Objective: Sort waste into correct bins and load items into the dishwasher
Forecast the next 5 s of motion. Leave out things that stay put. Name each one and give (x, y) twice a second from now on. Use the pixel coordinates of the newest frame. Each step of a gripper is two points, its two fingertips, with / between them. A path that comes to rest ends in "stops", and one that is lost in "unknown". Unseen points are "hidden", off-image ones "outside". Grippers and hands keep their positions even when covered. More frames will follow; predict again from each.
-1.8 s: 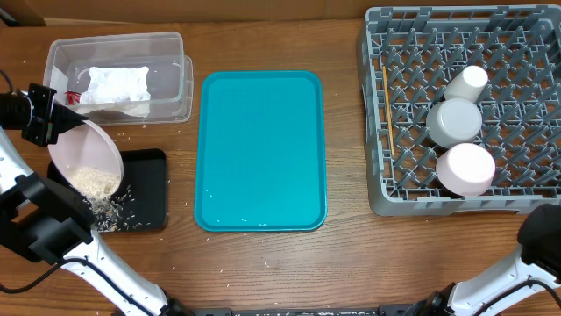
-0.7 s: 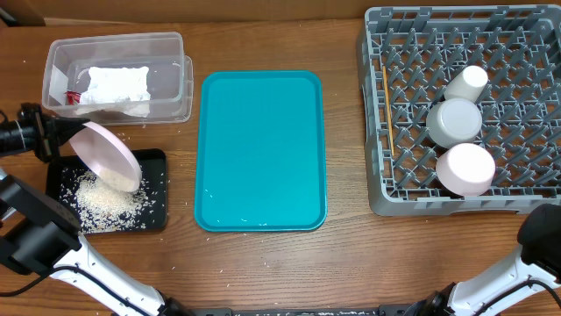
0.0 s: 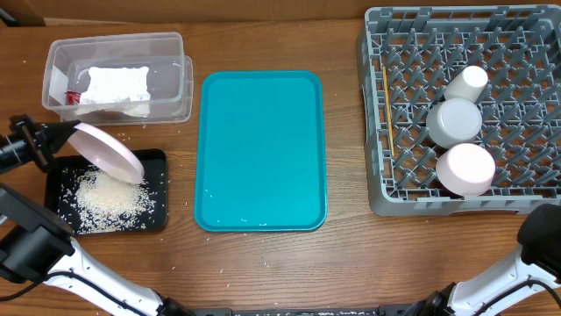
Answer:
pink plate: (106, 154) (107, 156) (107, 155) (116, 145) (172, 142) (227, 140) (252, 150) (254, 157) stops
robot's left gripper: (81, 123)/(81, 123) (76, 125)/(76, 125) (84, 124)/(84, 124) (78, 122)/(78, 121) (140, 117)/(141, 116) (269, 128)/(269, 128) (285, 156)/(292, 157) (264, 130)/(280, 130) (128, 91)/(170, 65) (76, 106)/(113, 72) (76, 106)/(114, 72)
robot's right gripper: outside outside outside outside outside outside outside outside (402, 60)/(439, 83) (283, 120)/(321, 117) (288, 135)/(307, 134)

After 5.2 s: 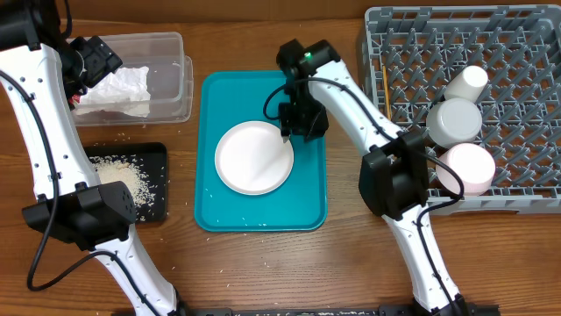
pink plate: (254, 157) (251, 156) (329, 93) (406, 31) (436, 20) (441, 21) (429, 30) (423, 39) (418, 48) stops
robot's right gripper: (286, 143)/(305, 142) (281, 163)/(286, 162) (316, 123)/(316, 123) (454, 49)/(454, 49) (495, 30)/(495, 30) (474, 38)/(474, 38) (458, 45)/(458, 45) (464, 49)/(464, 49) (428, 37)/(455, 43) outside (438, 42)/(438, 42)

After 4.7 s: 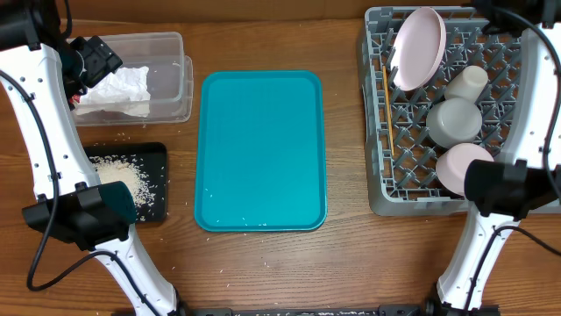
pink plate: (418, 48) (412, 48) (406, 48) stops
robot's right gripper: (483, 12)/(483, 12) (426, 42)/(426, 42) (474, 27)/(480, 33) (474, 91)/(487, 99) (452, 186)/(499, 212) (453, 199)/(506, 217) (438, 184)/(489, 186) (413, 181)/(455, 177) (407, 176)/(448, 173) (408, 178)/(450, 178) (408, 178)/(450, 178)

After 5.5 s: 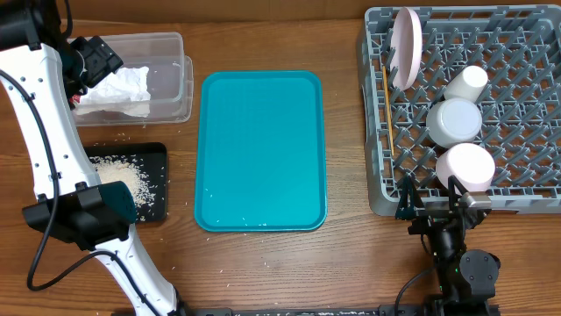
robot's left gripper: (77, 106)/(115, 73) (86, 90)/(131, 65) (83, 89)/(135, 66) (112, 152)/(162, 134) (143, 206)/(187, 192) (150, 193)/(192, 185) (140, 183)/(185, 177) (151, 188)/(195, 183) stops

